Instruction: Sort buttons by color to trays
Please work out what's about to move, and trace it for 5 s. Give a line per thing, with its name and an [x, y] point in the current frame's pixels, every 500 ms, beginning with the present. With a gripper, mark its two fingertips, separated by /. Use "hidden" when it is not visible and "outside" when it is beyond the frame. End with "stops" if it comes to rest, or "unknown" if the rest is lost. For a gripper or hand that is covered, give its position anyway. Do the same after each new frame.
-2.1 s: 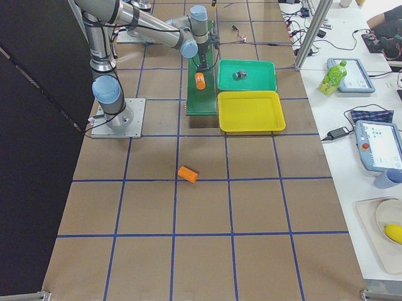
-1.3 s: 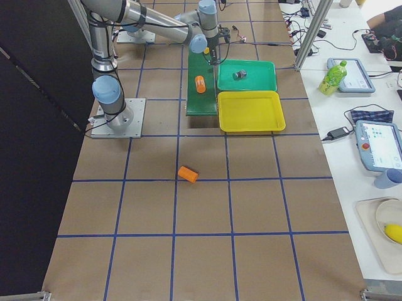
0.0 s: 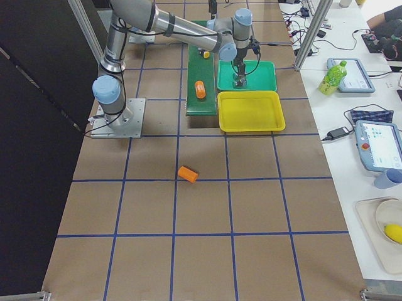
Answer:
yellow push button: [204, 53] [204, 55] [205, 56] [205, 58] [205, 60] [204, 61] [204, 63] [204, 64] [204, 64] [206, 66] [208, 68]
orange cylinder with white print: [200, 89] [200, 91] [200, 93] [200, 95] [200, 97] [200, 100] [200, 102] [200, 104] [200, 106] [203, 118] [207, 132]
robot's left gripper: [209, 14]/[212, 20] outside outside stops
robot's right gripper: [235, 66]/[239, 77] [214, 59]/[224, 67] [194, 68]/[209, 70] [190, 74]/[206, 73] [187, 77]/[203, 76] [191, 78]/[206, 76] [192, 74]/[207, 72] [192, 69]/[207, 65] [198, 66]/[212, 62] [195, 68]/[209, 65] [200, 71]/[207, 69]

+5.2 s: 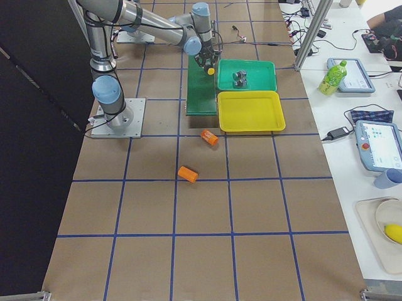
yellow push button: [209, 68] [225, 84] [231, 104] [232, 112] [231, 116] stops
yellow push button: hidden hidden [203, 54] hidden hidden [203, 61] [203, 63] [203, 65] [202, 67] [208, 75] [221, 88]
orange cylinder with white print: [209, 137] [206, 140] [203, 142] [202, 144] [201, 145] stops
robot's right gripper: [206, 71]/[212, 69] [225, 85]/[232, 84] [230, 109]/[237, 109] [225, 105]/[241, 106] [212, 83]/[229, 84] [196, 71]/[212, 70] [193, 68]/[209, 67] [195, 65]/[210, 63] [193, 69]/[207, 66] [200, 70]/[207, 69] [220, 80]/[226, 80]

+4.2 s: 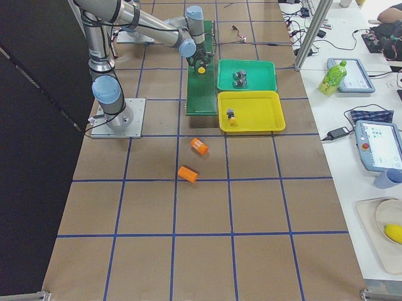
yellow push button: [201, 68] [214, 81] [226, 94] [237, 105] stops
robot's right gripper: [195, 70]/[205, 69] [209, 70]/[215, 69] [226, 93]/[232, 93] [227, 97]/[239, 96] [223, 71]/[238, 71] [213, 47]/[231, 49] [208, 38]/[222, 48] [212, 35]/[215, 48] [214, 35]/[215, 48] stops

